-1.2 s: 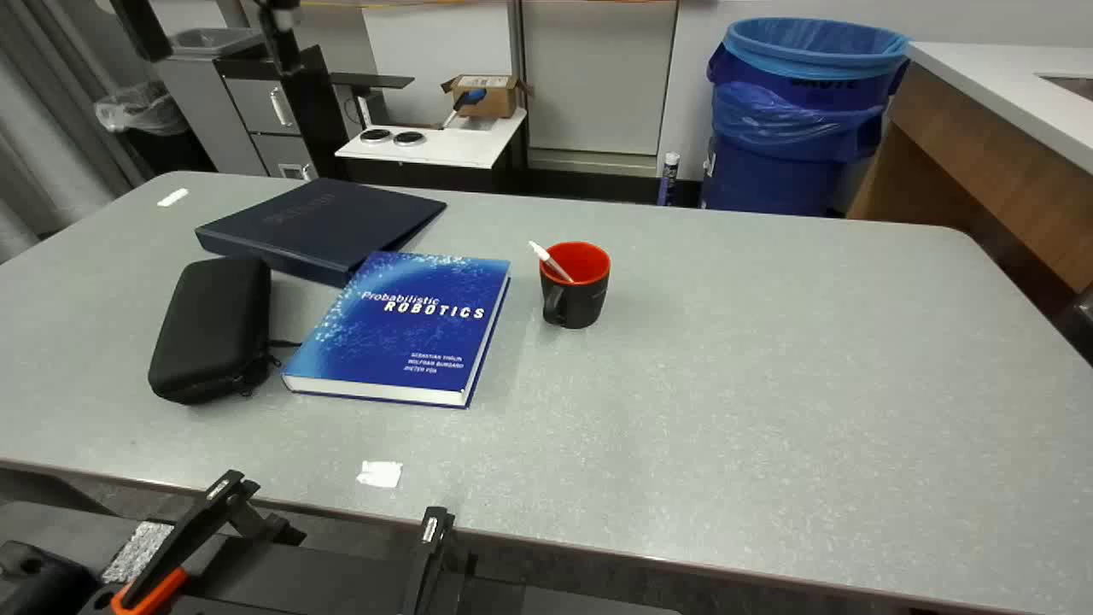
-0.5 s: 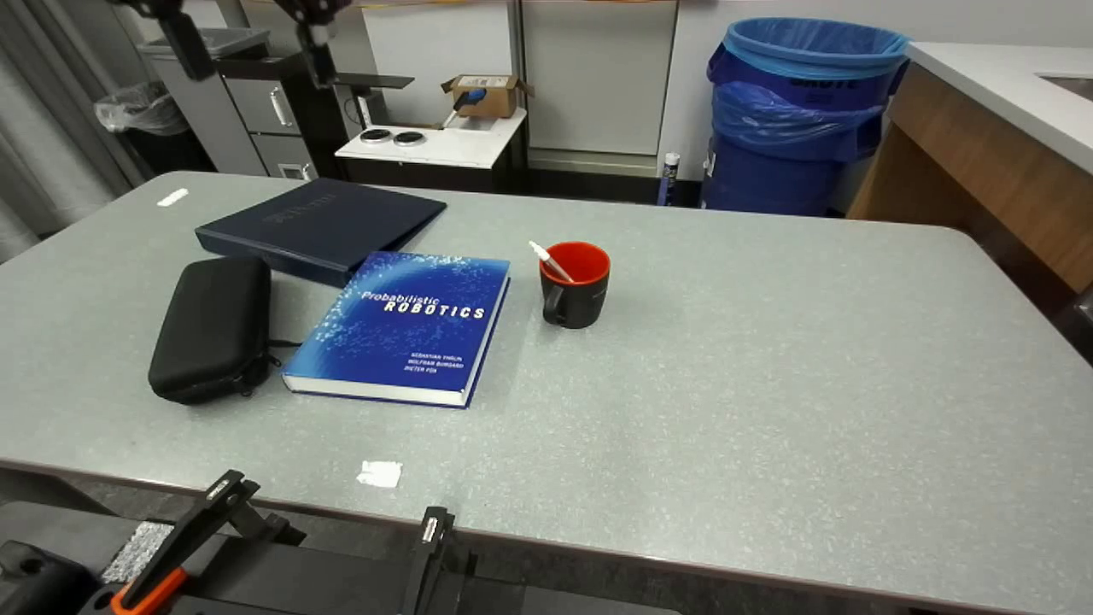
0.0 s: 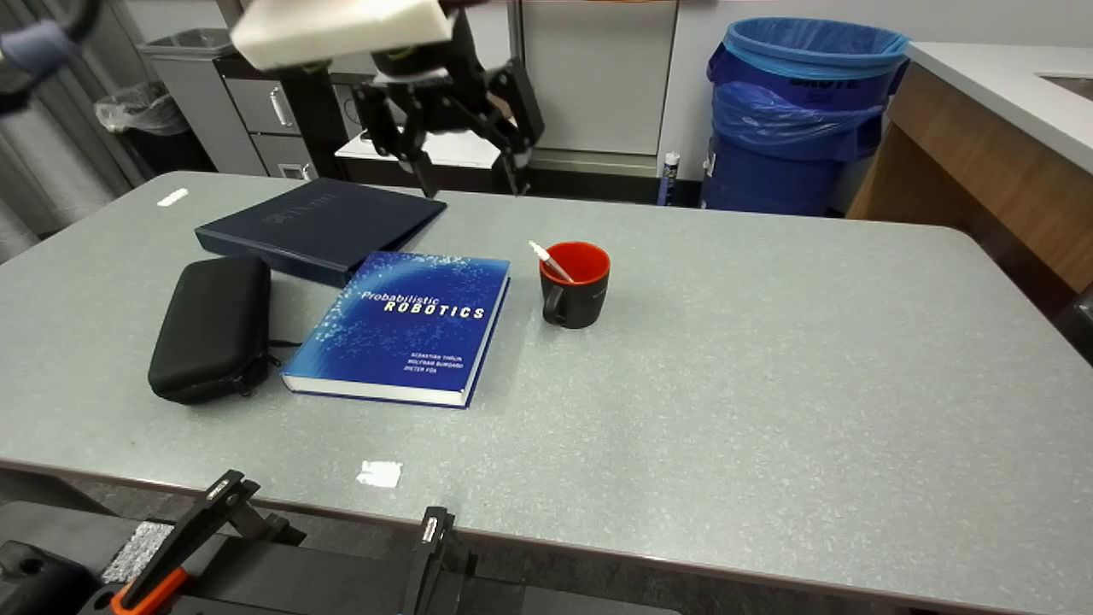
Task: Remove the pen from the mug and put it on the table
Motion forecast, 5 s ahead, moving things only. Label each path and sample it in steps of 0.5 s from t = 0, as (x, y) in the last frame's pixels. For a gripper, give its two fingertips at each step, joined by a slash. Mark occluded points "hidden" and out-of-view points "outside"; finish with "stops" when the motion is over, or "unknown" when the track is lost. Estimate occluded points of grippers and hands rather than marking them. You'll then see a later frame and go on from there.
white and grey pen: (560, 272) (560, 272) (560, 272) (561, 271) (563, 270) (565, 269) (566, 260) (557, 221) (533, 169) (549, 193) (540, 216)
robot gripper: (432, 195)/(521, 193) (460, 211)/(540, 210) (487, 228)/(559, 226) (512, 242)/(573, 240) (526, 247)/(568, 245) (540, 252)/(562, 249) (549, 248)/(558, 244) (540, 211)/(550, 207) (520, 164)/(529, 159) (535, 190)/(547, 186) (521, 202)/(547, 203)

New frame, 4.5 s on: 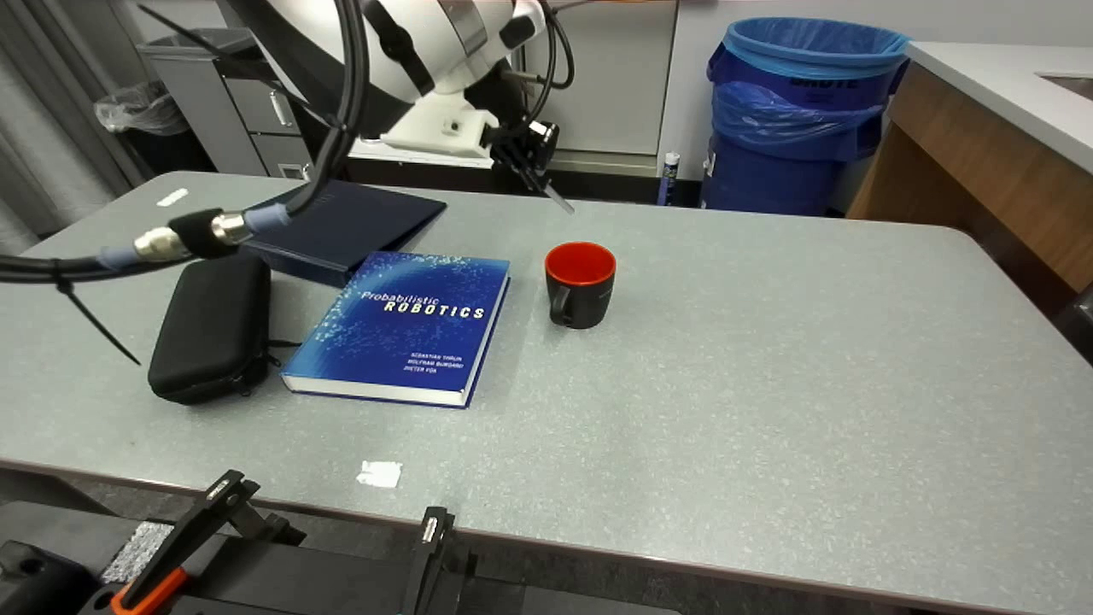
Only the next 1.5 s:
white and grey pen: (550, 191) (540, 214) (531, 237) (524, 253)
robot gripper: (536, 190)/(546, 184) (522, 201)/(547, 202) (508, 213)/(548, 219) (499, 220)/(548, 231)

